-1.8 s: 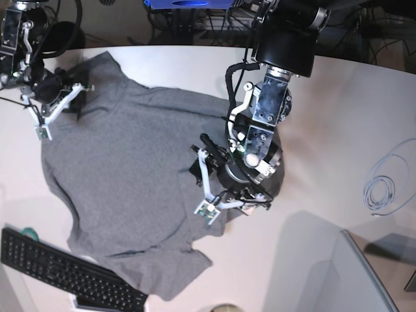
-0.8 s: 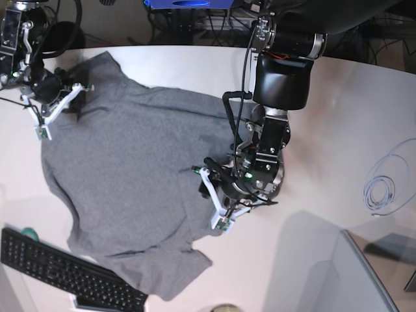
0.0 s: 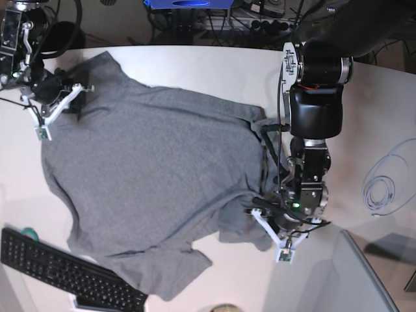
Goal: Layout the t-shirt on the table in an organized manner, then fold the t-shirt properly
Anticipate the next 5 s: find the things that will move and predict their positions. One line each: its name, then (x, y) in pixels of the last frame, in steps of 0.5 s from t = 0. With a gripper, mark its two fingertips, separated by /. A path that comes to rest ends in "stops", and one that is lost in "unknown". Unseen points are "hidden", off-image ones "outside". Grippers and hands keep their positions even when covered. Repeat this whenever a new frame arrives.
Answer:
grey t-shirt: (153, 171) (167, 173) (168, 173) (168, 173) (168, 173) (174, 171) (186, 166) (183, 162) stops
robot's left gripper: (274, 233)/(272, 232) (328, 239)/(326, 239) (357, 260)/(321, 267) (296, 144)/(273, 142) (297, 141)/(276, 141) (318, 147)/(317, 147) (361, 84)/(361, 84) (354, 77)/(354, 77) (358, 83)/(358, 83) (372, 78)/(349, 90) (344, 95)/(324, 105)
robot's right gripper: (77, 114)/(76, 114) (77, 114)/(76, 114) (75, 119)/(75, 119) (75, 118)/(75, 118) (75, 118)/(75, 118) (75, 118)/(74, 118) (82, 106)/(82, 106) (81, 89)/(66, 87) (46, 124)/(33, 118) stops

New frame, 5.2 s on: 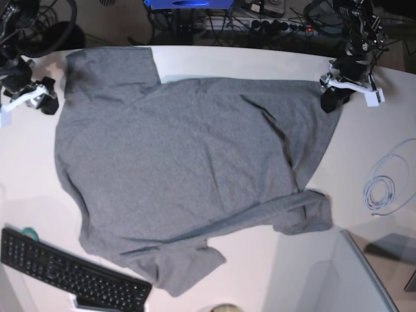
grey t-shirt: (182, 161) (182, 161) (182, 161) (179, 152) (173, 168) (157, 242) (148, 267) (158, 197) (162, 170) (159, 165) (159, 164)
robot's left gripper: (337, 100)/(326, 107) (331, 99)/(330, 99) (333, 98)/(333, 98) (334, 95)/(334, 95) (335, 134)/(334, 134) (295, 303)/(293, 303) outside (308, 147)/(307, 147) (309, 107)/(308, 107) (309, 98)/(308, 98) (311, 96)/(305, 96)
robot's right gripper: (49, 116)/(37, 110) (61, 120)/(50, 113) (75, 122)/(62, 113) (81, 110)/(80, 109) (60, 139)/(59, 138) (44, 282)/(43, 282) outside (72, 129)/(71, 129) (52, 113)/(51, 113) (55, 107)/(54, 107) (32, 108)/(13, 104)

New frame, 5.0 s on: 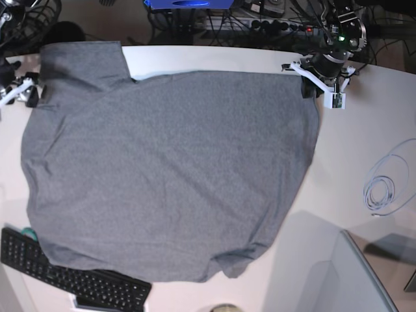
grey t-shirt: (159, 164) (159, 164) (159, 164) (159, 164) (160, 164) (160, 163) (162, 156) (164, 148) (166, 146) stops
robot's left gripper: (311, 96)/(305, 96) (374, 97)/(352, 103) (381, 93)/(359, 101) (381, 93)/(359, 101) (348, 74)/(327, 77) (319, 95)/(302, 97) (321, 88)/(321, 88) (326, 67)/(325, 67) (327, 64)/(326, 64) (369, 64)/(348, 68) (334, 212)/(310, 206)
robot's right gripper: (32, 108)/(13, 104) (29, 85)/(8, 77) (55, 81)/(35, 74) (58, 73)/(49, 71) (64, 72)/(63, 72) (64, 72)/(63, 72) (54, 74)/(53, 74) (56, 58)/(56, 58) (57, 62)/(56, 62) (39, 77)/(24, 77) (70, 145)/(66, 145)

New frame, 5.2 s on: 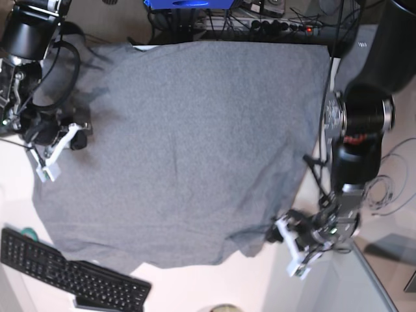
grey t-shirt: (166, 145) (166, 145) (166, 144) (165, 137) (165, 135) (165, 135) (165, 135) (169, 137) (184, 140) (192, 140) (197, 139)
robot's left gripper: (293, 246)/(272, 238) (280, 230)/(258, 222) (275, 194)/(253, 184) (279, 161)/(257, 148) (301, 204)/(278, 196) (287, 222)/(264, 213) (271, 211)/(249, 205) (271, 222)/(269, 221) (305, 226)/(303, 225) (317, 224)/(316, 224) (337, 225)/(318, 222)
robot's right gripper: (83, 149)/(82, 149) (80, 144)/(79, 145) (76, 128)/(75, 128) (65, 120)/(64, 120) (65, 120)/(64, 120) (66, 120)/(64, 120) (66, 121)/(65, 121) (66, 120)/(65, 120) (72, 123)/(71, 123) (68, 125)/(67, 125) (67, 125)/(66, 125)

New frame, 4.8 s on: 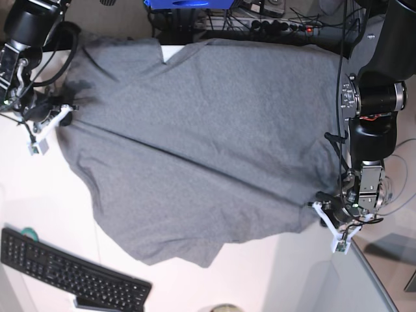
grey t-shirt: (197, 139) (196, 140) (196, 140) (196, 140) (177, 141) (172, 141) (172, 141) (172, 141) (174, 140) stops
robot's left gripper: (332, 224)/(325, 223) (341, 224)/(322, 221) (312, 165)/(312, 165) (309, 139)/(309, 139) (305, 145)/(305, 145) (311, 211)/(311, 211) (310, 215)/(288, 213) (292, 202)/(291, 202) (319, 218)/(318, 218) (329, 212)/(322, 211) (349, 216)/(317, 216)
robot's right gripper: (67, 125)/(66, 125) (67, 125)/(66, 125) (67, 168)/(66, 168) (122, 189)/(122, 189) (73, 184)/(73, 184) (73, 183)/(73, 183) (75, 181)/(75, 181) stops

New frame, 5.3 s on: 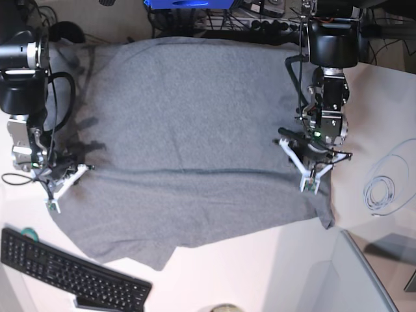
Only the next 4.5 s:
grey t-shirt: (176, 140) (170, 140) (164, 140) (159, 140) (159, 140) (159, 141) (157, 150) (159, 166) (161, 161) (160, 161)
robot's left gripper: (309, 168)/(299, 166) (309, 157)/(307, 157) (309, 168)/(307, 168) (300, 142)/(299, 142) (292, 207)/(290, 206) (292, 146)/(292, 146) (290, 138)/(290, 138) (282, 188)/(281, 188) (321, 174)/(321, 174) (347, 94)/(323, 106)
robot's right gripper: (75, 180)/(75, 180) (55, 179)/(54, 179) (59, 204)/(59, 204) (81, 163)/(81, 163) (61, 141)/(61, 141) (42, 139)/(42, 139) (45, 128)/(45, 128) (62, 165)/(62, 165) (60, 171)/(60, 171) (45, 136)/(45, 136)

